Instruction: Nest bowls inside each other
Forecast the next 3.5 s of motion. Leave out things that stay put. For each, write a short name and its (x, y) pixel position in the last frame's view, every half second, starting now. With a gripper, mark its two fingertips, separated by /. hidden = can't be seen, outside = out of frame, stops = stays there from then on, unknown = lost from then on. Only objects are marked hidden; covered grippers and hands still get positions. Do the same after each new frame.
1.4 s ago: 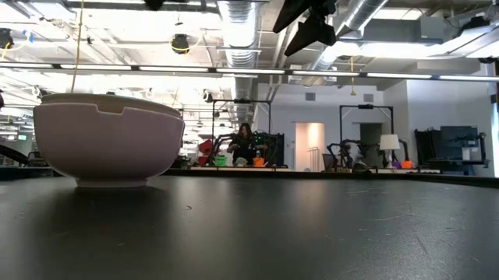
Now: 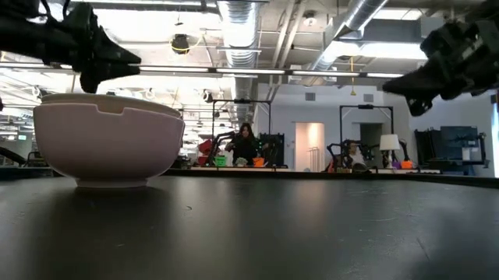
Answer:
left gripper: (141, 60)/(140, 71) (142, 78)/(141, 87) (142, 97)/(141, 103) (143, 104)/(141, 110) stops

